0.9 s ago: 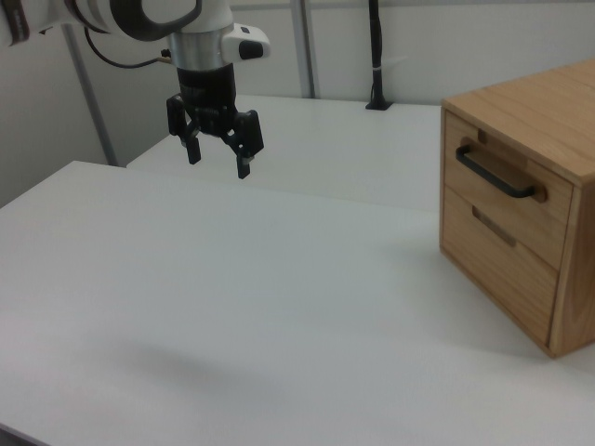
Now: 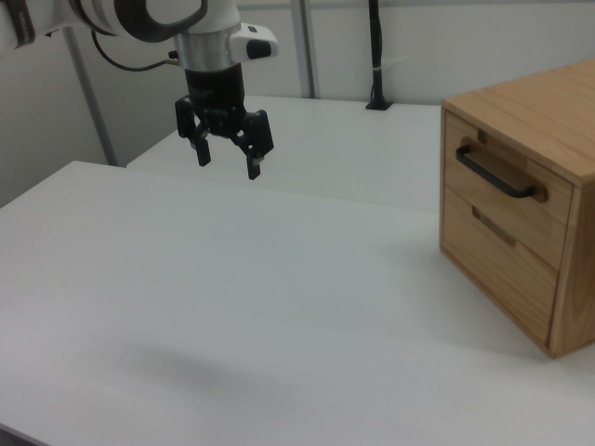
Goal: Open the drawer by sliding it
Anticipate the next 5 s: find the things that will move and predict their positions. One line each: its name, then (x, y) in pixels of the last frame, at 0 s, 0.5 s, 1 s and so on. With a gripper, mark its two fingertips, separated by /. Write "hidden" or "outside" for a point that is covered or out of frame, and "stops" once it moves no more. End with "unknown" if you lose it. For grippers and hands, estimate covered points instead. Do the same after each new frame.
gripper: (254, 178)/(209, 166) (263, 180)/(216, 169) (268, 181)/(219, 171) (280, 185)/(225, 183) (360, 143)/(307, 166) (450, 137)/(408, 176) (470, 152)/(442, 187) (479, 154)/(457, 188) (489, 160)/(479, 177) (487, 168)/(482, 177) (483, 169)/(478, 178)

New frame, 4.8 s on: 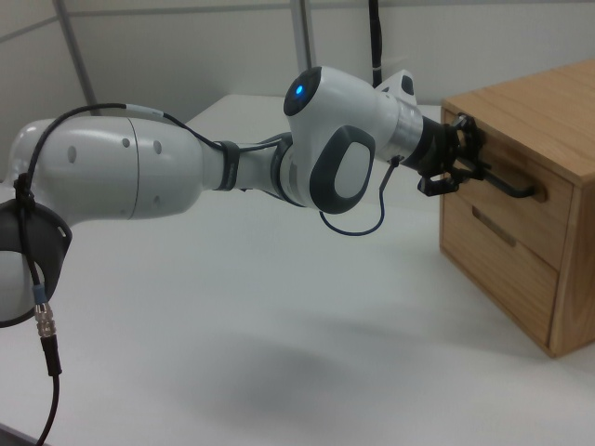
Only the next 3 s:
wooden drawer with black handle: (521, 184) (494, 196) (468, 207) (462, 210) stops
gripper: (487, 168)/(482, 177) (458, 177)/(452, 186) (397, 193)/(390, 200) (334, 184)/(332, 186) (273, 201)/(256, 206) (238, 195)/(207, 189) (226, 197)/(182, 189)

